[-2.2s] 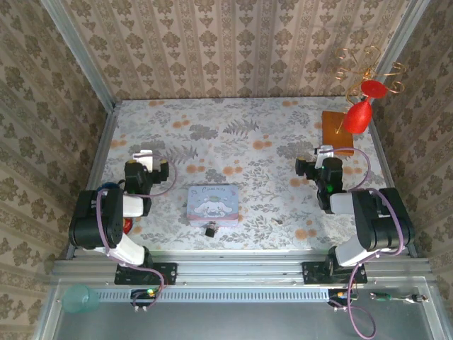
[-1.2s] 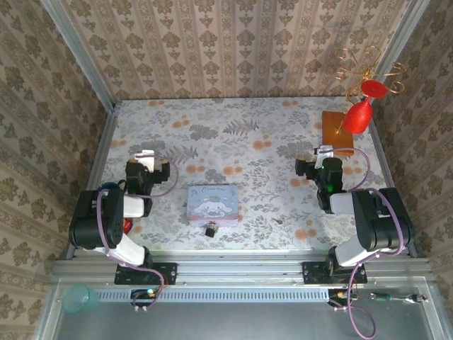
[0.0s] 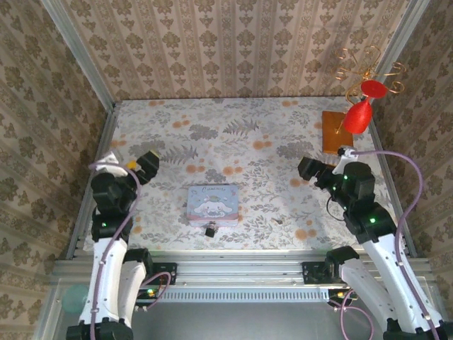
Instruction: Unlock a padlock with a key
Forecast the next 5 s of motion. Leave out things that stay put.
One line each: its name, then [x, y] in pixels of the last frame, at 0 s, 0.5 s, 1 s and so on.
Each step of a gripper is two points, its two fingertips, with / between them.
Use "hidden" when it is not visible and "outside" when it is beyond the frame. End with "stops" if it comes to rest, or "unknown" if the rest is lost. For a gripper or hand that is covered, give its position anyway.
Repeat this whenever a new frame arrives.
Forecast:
small metal key: [277, 221] hidden hidden hidden hidden hidden [269, 211] [263, 199] [259, 194] [255, 193] [252, 192]
robot's left gripper: [133, 160]/[150, 149] [194, 182]/[214, 184] [194, 181]/[217, 191] [187, 179]/[210, 189] [185, 178]/[209, 188] [184, 178]/[208, 188] [188, 180]/[211, 191] [223, 179]/[243, 185] [237, 182]/[252, 183] [243, 184]/[254, 184] [246, 187]/[251, 187]
robot's right gripper: [305, 158]/[329, 165] [286, 201]/[307, 207] [280, 216]/[293, 219] [277, 217]/[285, 219] [277, 217]/[282, 218] [278, 217]/[278, 217] [277, 211]/[277, 212] [270, 199]/[270, 199] [264, 193]/[264, 194] [256, 193]/[256, 193] [252, 194]/[252, 194]

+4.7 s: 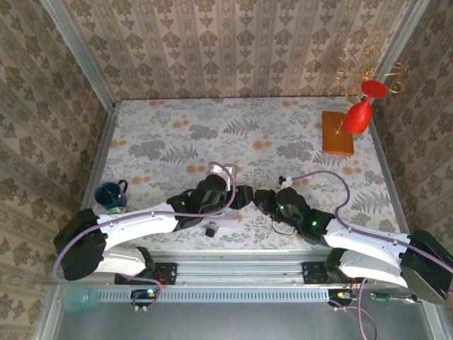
small metal key: [253, 192] [250, 192] [247, 190] [245, 186] [243, 182] [244, 180] [246, 179] [247, 181] [252, 183] [260, 187] [264, 189]
robot's left gripper: [244, 186]/[253, 186] [247, 187]/[250, 187] [236, 180]/[237, 180] [231, 173]/[231, 173] [239, 172]/[239, 172] [242, 170]/[242, 170] [245, 170]/[245, 170] [243, 170]/[246, 171] [200, 167]/[217, 164] [184, 205]/[209, 208] [184, 219]/[210, 224]
robot's right gripper: [253, 193]/[253, 193] [252, 193]/[252, 194] [250, 190]/[254, 194] [243, 183]/[249, 185] [245, 180]/[249, 179] [244, 181]/[247, 180] [248, 179]/[249, 179] [248, 180]/[248, 180] [257, 184]/[258, 184] [265, 189]/[266, 190] [267, 190]/[268, 190]

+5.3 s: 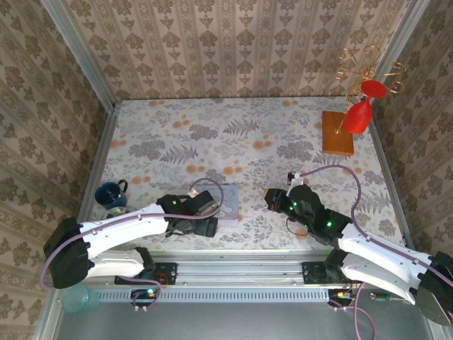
blue cartoon tin box: [212, 205] [217, 196] [219, 184] [222, 171] [223, 168] [223, 168] [222, 167] [222, 167] [224, 165] [226, 166] [228, 166]
small metal key: [264, 189] [261, 189] [261, 190] [260, 191] [260, 191] [261, 192] [261, 192] [260, 194] [259, 196] [257, 199] [251, 197]
robot's left gripper: [186, 218]/[211, 222] [193, 210]/[216, 212] [200, 188]/[222, 189] [204, 187]/[226, 189] [214, 190]/[233, 193] [222, 187]/[238, 189] [223, 188]/[233, 188] [224, 188]/[230, 187] [229, 187]/[231, 186] [232, 189]/[232, 189] [237, 185]/[237, 185]
robot's right gripper: [267, 190]/[267, 190] [264, 191]/[264, 191] [264, 191]/[264, 192] [264, 192]/[264, 192] [264, 193]/[265, 193] [265, 193]/[266, 193] [266, 194]/[266, 194] [265, 196]/[266, 196] [264, 198]/[264, 198] [261, 202]/[262, 202] [256, 196]/[257, 196]

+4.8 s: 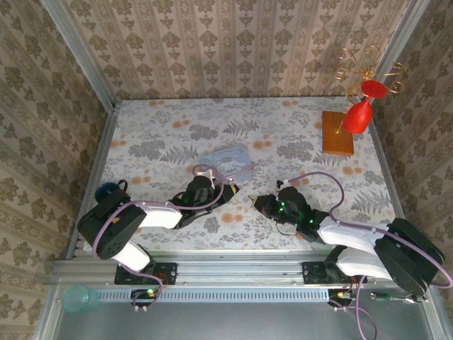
robot's right gripper: [255, 200]/[255, 200] [253, 195]/[253, 195] [255, 194]/[255, 194] [252, 193]/[252, 193] [252, 193]/[252, 194] [252, 193]/[253, 193] stops

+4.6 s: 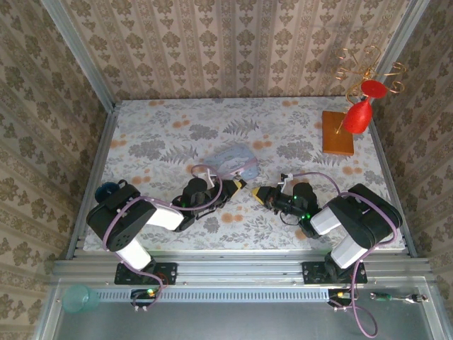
small black padlock: [242, 183] [242, 183] [242, 183] [241, 183] [241, 182] [240, 182] [239, 181] [239, 182] [235, 187] stops
small metal key: [251, 190] [251, 190] [251, 189] [251, 189] [250, 187] [249, 186] [247, 186] [244, 186] [238, 193] [235, 196] [235, 196]
robot's left gripper: [240, 182]/[240, 182] [241, 182]/[241, 182] [241, 182]/[241, 182] [240, 183]/[240, 182] [240, 182]/[240, 182] [240, 182]/[240, 182] [239, 182]/[239, 182] [240, 180]/[240, 180] [236, 188]/[238, 186] [230, 191]/[235, 185] [232, 189]/[235, 186]
robot's right gripper: [253, 190]/[254, 190] [254, 189]/[254, 190] [254, 188]/[254, 189] [252, 190]/[253, 190] [253, 187]/[253, 187] [252, 185]/[252, 185] [248, 187]/[249, 187] [246, 183]/[246, 184] [241, 193]/[241, 194] [234, 199]/[234, 199] [235, 198]/[235, 199]

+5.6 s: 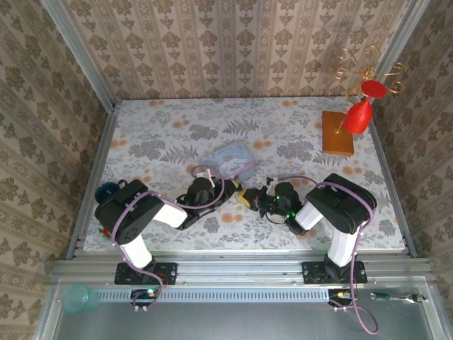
blue cartoon tin box: [228, 165] [230, 168] [231, 170] [233, 172] [235, 172] [237, 173] [238, 172] [238, 171] [236, 172] [232, 173] [228, 174]
small black padlock: [238, 186] [239, 191] [239, 193] [240, 196] [241, 195] [242, 195] [243, 195] [247, 195] [245, 197] [242, 200] hidden
small metal key: [240, 193] [241, 198] [240, 200] [241, 203] hidden hidden hidden [249, 201] [246, 204] [243, 208] hidden
robot's left gripper: [237, 183]/[237, 182] [238, 187]/[238, 187] [237, 189]/[237, 188] [240, 193]/[240, 192] [242, 193]/[243, 192] [244, 193]/[245, 193] [244, 192]/[245, 191] [246, 192]/[246, 192] [245, 193]/[245, 193] [232, 196]/[233, 195] [228, 197]/[231, 197]
robot's right gripper: [241, 192]/[241, 193] [249, 190]/[254, 197] [252, 202]/[261, 198] [243, 211]/[250, 204] [244, 209]/[249, 204] [244, 203]/[247, 200] [247, 200]/[247, 200] [251, 200]/[251, 200] [256, 194]/[264, 193] [269, 196]/[280, 196] [263, 201]/[275, 202]

